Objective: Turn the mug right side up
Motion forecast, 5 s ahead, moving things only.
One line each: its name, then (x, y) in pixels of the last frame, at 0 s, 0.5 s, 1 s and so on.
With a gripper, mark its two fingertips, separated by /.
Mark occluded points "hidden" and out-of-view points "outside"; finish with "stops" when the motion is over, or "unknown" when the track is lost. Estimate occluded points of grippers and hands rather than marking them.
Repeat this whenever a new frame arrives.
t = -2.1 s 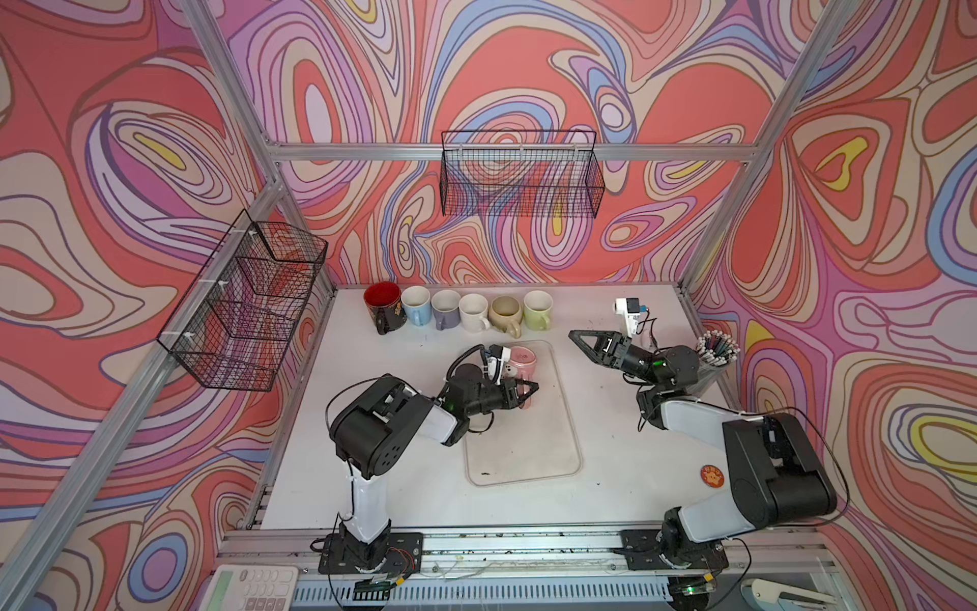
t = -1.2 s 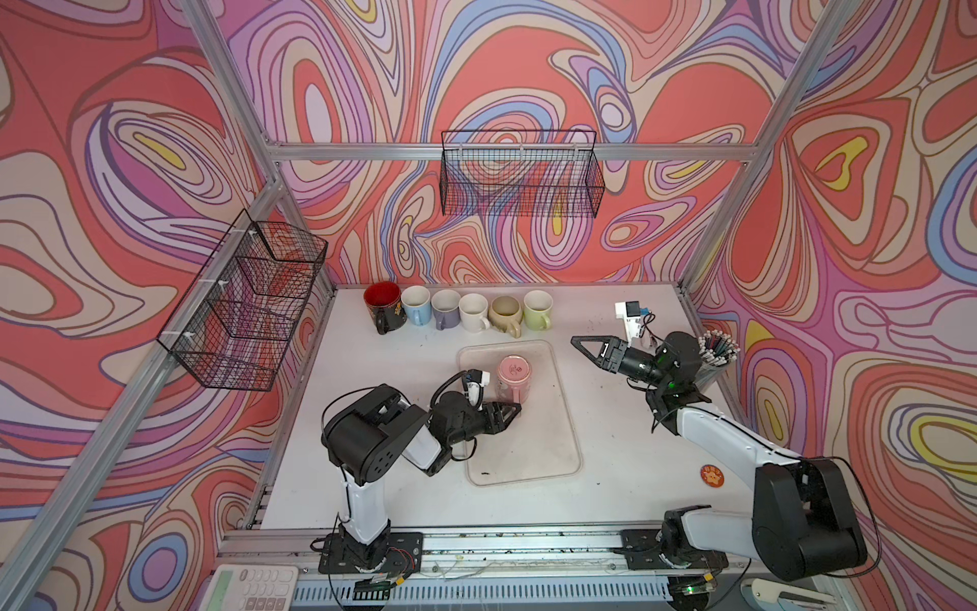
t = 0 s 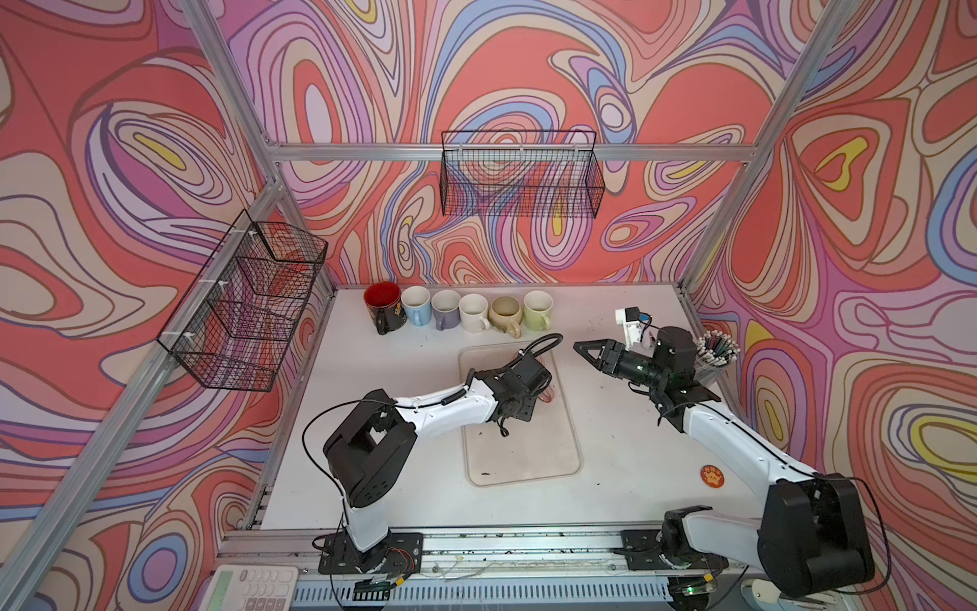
pink patterned mug: (533, 382) (527, 381) (516, 381) (511, 380) (511, 379) hidden (507, 377) stops
robot's left gripper: (507, 398)/(527, 404) (492, 394)/(512, 400) (461, 390)/(494, 397) (457, 392)/(488, 399) (474, 399)/(504, 407) (492, 394)/(520, 403) (495, 393)/(515, 399) (496, 390)/(512, 396) (493, 395)/(509, 401) stops
robot's right gripper: (575, 345)/(581, 349) (561, 362)/(561, 362) (540, 388)/(540, 388) (509, 402)/(509, 402) (545, 389)/(545, 389) (562, 383)/(565, 384) (560, 383)/(573, 386) stops

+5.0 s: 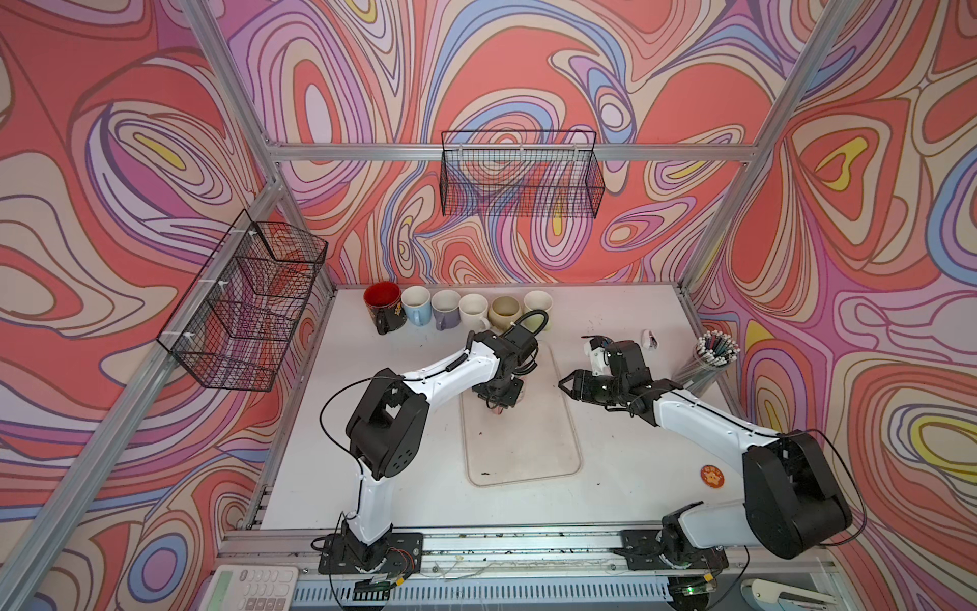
pink patterned mug: (507, 377) (508, 376) (508, 374) (507, 364) (507, 336) (508, 315) (508, 302) (510, 304) (506, 305) stops
robot's left gripper: (492, 398)/(503, 403) (496, 397)/(502, 399) (494, 397)/(499, 400) (491, 380)/(497, 382) (494, 366)/(500, 368) (502, 346)/(506, 346) (508, 336)/(511, 335) stops
robot's right gripper: (560, 384)/(573, 388) (560, 384)/(573, 388) (559, 384)/(572, 387) (554, 386)/(566, 388) (548, 382)/(554, 383) (549, 361)/(547, 360) (536, 340)/(531, 337) (522, 329)/(518, 328) (517, 324)/(513, 324) (511, 326)/(509, 326) (509, 329)/(508, 329)

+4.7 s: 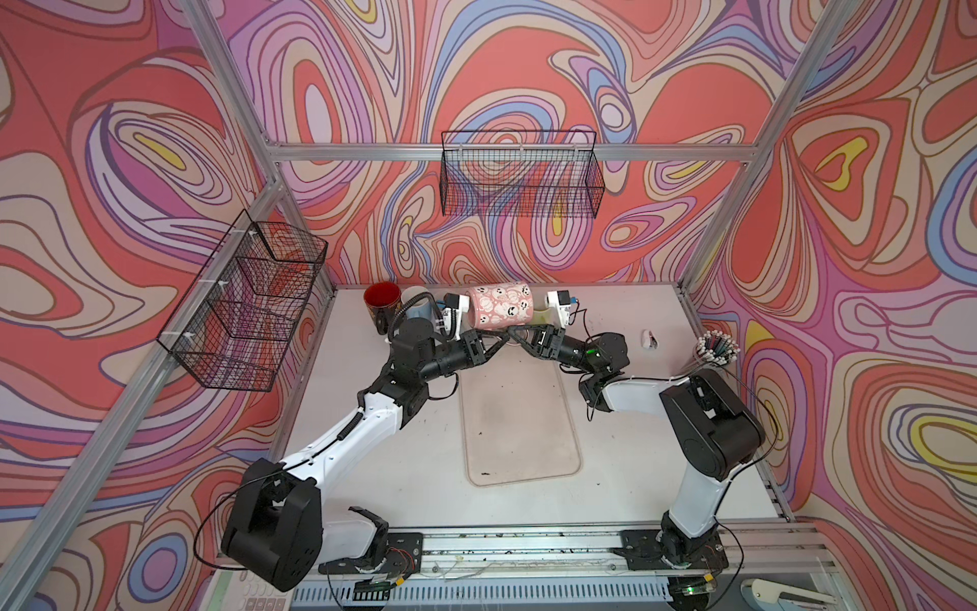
pink patterned mug: (501, 305) (501, 311) (516, 326) (536, 342) (559, 331) (567, 326) (574, 320) (572, 313) stops
robot's left gripper: (506, 338)/(509, 337) (500, 345)/(510, 343) (478, 343)/(497, 347) (448, 354)/(475, 361) (437, 375)/(474, 384) (431, 381)/(469, 389) stops
robot's right gripper: (509, 328)/(508, 329) (509, 332)/(508, 333) (525, 346)/(527, 348) (546, 359)/(550, 359) (567, 345)/(573, 346) (580, 331)/(585, 331) (581, 326)/(585, 326) (579, 320)/(584, 320) (573, 316)/(577, 316) (569, 316)/(573, 316) (564, 323)/(574, 322)

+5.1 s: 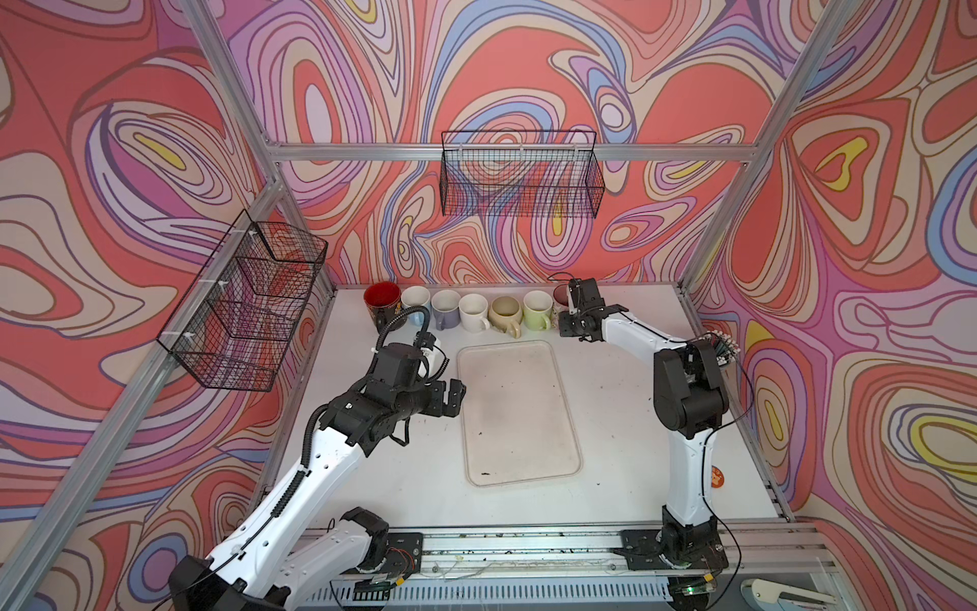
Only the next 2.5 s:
robot's left gripper: (425, 383)/(464, 390) (406, 379)/(449, 384) (380, 379)/(424, 379) (373, 367)/(413, 364) (373, 371)/(410, 368) (378, 373)/(414, 373)
robot's right gripper: (563, 325)/(576, 324) (573, 313)/(594, 313) (598, 338)/(635, 341) (619, 353)/(657, 358) (626, 353)/(664, 361) (624, 347)/(660, 352)

